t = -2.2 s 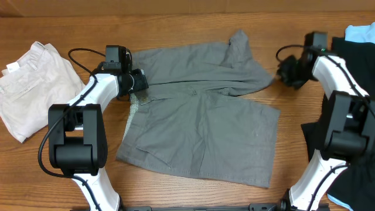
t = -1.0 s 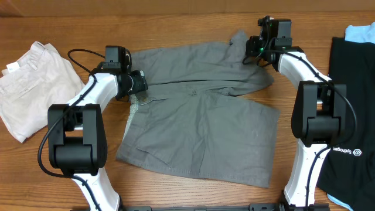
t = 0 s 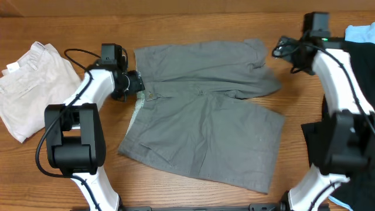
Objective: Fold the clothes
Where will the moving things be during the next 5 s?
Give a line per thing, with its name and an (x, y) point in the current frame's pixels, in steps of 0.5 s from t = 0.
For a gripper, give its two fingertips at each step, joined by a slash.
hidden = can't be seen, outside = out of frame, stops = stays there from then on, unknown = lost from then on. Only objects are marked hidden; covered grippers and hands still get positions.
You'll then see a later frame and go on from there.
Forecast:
grey shorts: (204, 113) (204, 113) (204, 113) (204, 111) (205, 110) (206, 101) (209, 88) stops
robot's left gripper: (126, 91)/(142, 85) (115, 118)/(138, 108) (118, 123)/(142, 114) (140, 130)/(157, 125) (151, 137)/(166, 133) (151, 121)/(166, 116) (155, 105)/(168, 101) (126, 119)/(151, 106) (124, 134)/(140, 121) (133, 126)/(133, 126) (132, 129)/(133, 128)
robot's right gripper: (278, 53)/(303, 65) (297, 85)/(321, 104) (295, 100)/(317, 122) (263, 134)/(268, 138) (259, 140)/(263, 143) (252, 118)/(256, 122) (259, 101)/(268, 109) (275, 89)/(295, 103) (276, 98)/(296, 113) (275, 100)/(296, 115) (266, 120)/(285, 142)

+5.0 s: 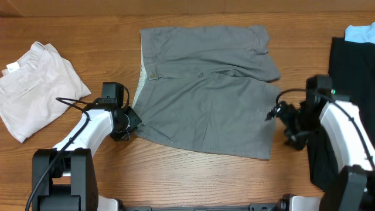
robot's left gripper: (132, 129)/(133, 128) (132, 129)/(133, 128) (132, 129)/(134, 128) (132, 129)/(134, 128) (134, 135)/(134, 135) (135, 139)/(135, 139) (130, 122)/(130, 122) (132, 99)/(133, 99) (127, 101)/(128, 100) (125, 100)/(127, 98) (112, 105)/(120, 95)
robot's right gripper: (266, 120)/(285, 142) (265, 141)/(275, 166) (261, 143)/(269, 166) (259, 149)/(263, 160) (263, 152)/(263, 152) (293, 118)/(293, 118) (306, 65)/(306, 65) (276, 44)/(276, 44) (258, 36)/(258, 36) (256, 31)/(257, 31) (258, 31)/(277, 38)

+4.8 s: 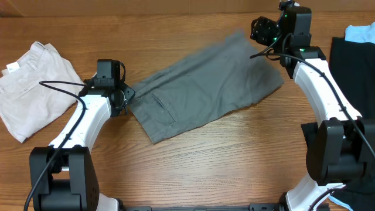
grey shorts: (206, 88) (205, 88) (205, 88) (203, 88) (198, 90) (197, 93) (202, 93) (207, 94) (201, 96) (179, 96) (171, 94)
robot's left gripper: (118, 104)/(126, 94) (94, 86)/(105, 75) (146, 111)/(148, 110) (133, 109)/(139, 106) (121, 102)/(128, 98) (114, 95)/(133, 87) (118, 109)/(140, 100) (145, 100)/(155, 98) (137, 105)/(137, 104) (120, 81)/(120, 81) (122, 79)/(123, 79)
robot's right gripper: (253, 24)/(271, 30) (284, 51)/(302, 62) (267, 72)/(273, 74) (248, 84)/(258, 85) (249, 107)/(258, 110) (252, 118)/(261, 121) (261, 83)/(274, 87) (261, 83)/(274, 87) (242, 87)/(255, 87) (197, 98)/(208, 96) (167, 117)/(177, 114)

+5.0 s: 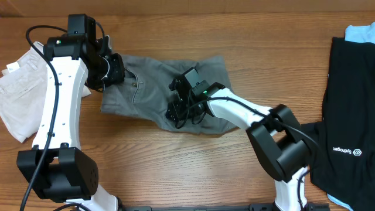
grey shorts: (171, 94) (171, 94) (175, 93) (174, 93) (171, 94) (168, 95) (167, 94) (175, 93) (182, 96) stops
robot's left gripper: (122, 79)/(122, 79) (134, 73)/(135, 72) (129, 72)/(130, 71) (128, 71)/(129, 71) (128, 72)/(129, 72) (122, 76)/(123, 75) (118, 74)/(119, 73) (157, 61)/(159, 60) (187, 73)/(190, 73) (182, 77)/(200, 74) (153, 65)/(168, 61)
robot's right gripper: (168, 117)/(178, 113) (155, 121)/(167, 116) (220, 86)/(235, 87) (198, 99)/(206, 97) (167, 114)/(169, 113) (164, 116)/(169, 114) (213, 94)/(219, 95) (213, 103)/(218, 103) (205, 109)/(209, 108) (220, 109)/(223, 109) (218, 83)/(221, 83)

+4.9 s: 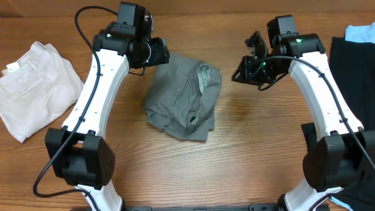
grey shorts: (182, 97) (183, 97) (186, 101) (188, 105) (189, 106) (189, 108) (193, 107) (194, 107) (194, 107) (193, 106) (121, 78)
robot's left gripper: (152, 60)/(168, 56) (155, 93)/(168, 89) (152, 107)/(163, 104) (153, 101)/(162, 99) (156, 60)/(173, 57) (147, 101)/(164, 98) (148, 123)/(165, 120) (153, 75)/(178, 74) (165, 89)/(185, 91) (175, 92)/(175, 92) (96, 58)/(96, 58)
robot's right gripper: (229, 80)/(233, 81) (190, 89)/(193, 88) (209, 97)/(213, 96) (230, 78)/(236, 78) (203, 96)/(210, 96) (204, 130)/(213, 131) (230, 104)/(242, 106) (237, 86)/(253, 88) (237, 88)/(254, 90) stops

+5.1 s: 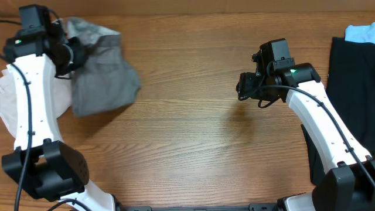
grey shorts: (101, 70) (61, 62) (52, 67) (47, 72) (44, 81) (41, 90) (40, 90) (37, 89) (34, 89) stops
robot's left gripper: (80, 60)/(81, 60) (38, 46)/(39, 46) (25, 60)/(25, 59) (16, 70)/(17, 70) (0, 82)/(1, 81) (14, 93)/(15, 93) (15, 92)/(16, 92) (2, 79)/(3, 78) outside (17, 82)/(31, 72) (133, 84)/(153, 85)
robot's right gripper: (237, 89)/(254, 92) (238, 90)/(254, 92) (238, 90)/(255, 93) (238, 91)/(255, 94) (238, 91)/(255, 94) (238, 91)/(255, 94) (238, 91)/(255, 94) (238, 91)/(256, 93) (238, 91)/(256, 93) (232, 82)/(258, 86) (232, 85)/(259, 87)

